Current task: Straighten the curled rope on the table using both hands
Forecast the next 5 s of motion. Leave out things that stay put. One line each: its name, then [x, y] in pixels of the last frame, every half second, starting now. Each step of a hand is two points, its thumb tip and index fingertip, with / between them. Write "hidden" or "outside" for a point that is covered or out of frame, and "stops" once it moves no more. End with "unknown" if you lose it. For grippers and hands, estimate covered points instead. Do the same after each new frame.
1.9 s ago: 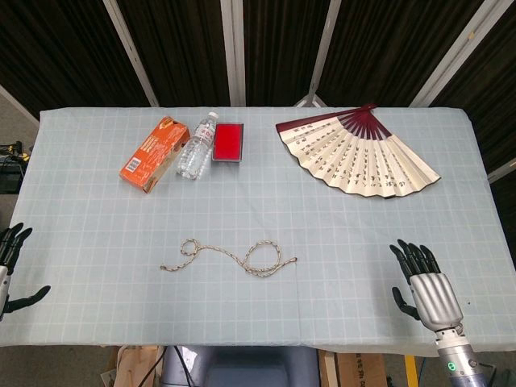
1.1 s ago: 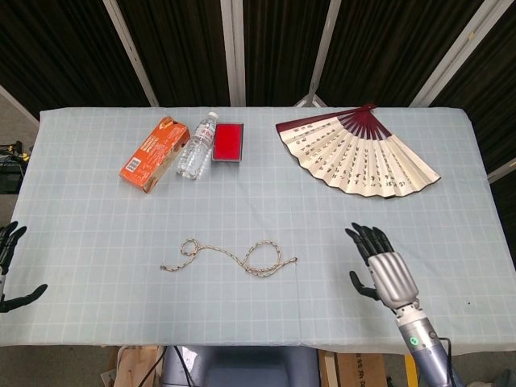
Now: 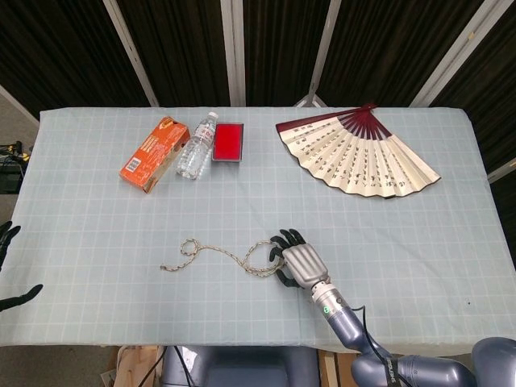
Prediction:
braided beige rope: [231, 256] [231, 256] [231, 256] [231, 256] [231, 256] [231, 256] [231, 257] [235, 257] [239, 258] stops
left robot hand: [43, 285]/[20, 227] [46, 285]/[24, 227] [46, 284]/[24, 226] [46, 284]/[25, 226] [46, 284]/[25, 226] [46, 284]/[25, 226] [46, 284]/[25, 226] [47, 284]/[27, 226] [63, 280]/[54, 234] [112, 269]/[114, 240] [161, 271]/[163, 253]
right robot hand: [277, 271]/[272, 260] [281, 271]/[276, 261] [281, 270]/[277, 264] [279, 268]/[276, 261] [285, 266]/[281, 260] [285, 268]/[283, 264] [287, 268]/[286, 264] [298, 260]/[297, 256] [308, 259]/[307, 255] [314, 260]/[313, 256] [319, 256]/[318, 252]

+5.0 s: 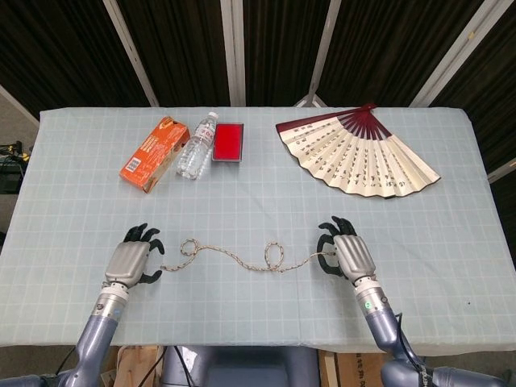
braided beige rope: [244, 257] [244, 257] [244, 257] [245, 257] [245, 257] [246, 257] [247, 256] [250, 247] stops
left robot hand: [161, 271]/[163, 253] [178, 274]/[179, 262] [176, 271]/[178, 263] [177, 269]/[178, 264] [177, 268]/[178, 264] [173, 264]/[174, 260] [159, 254]/[160, 250] [130, 244]/[131, 240] [107, 244]/[108, 240] [100, 248]/[100, 245] [92, 253]/[93, 249]
right robot hand: [319, 256]/[318, 252] [318, 255]/[318, 251] [319, 255]/[318, 251] [319, 256]/[318, 252] [319, 257]/[318, 253] [322, 257]/[321, 254] [336, 254]/[336, 250] [366, 245]/[366, 241] [390, 241]/[390, 237] [397, 243]/[397, 239] [403, 247]/[403, 243]

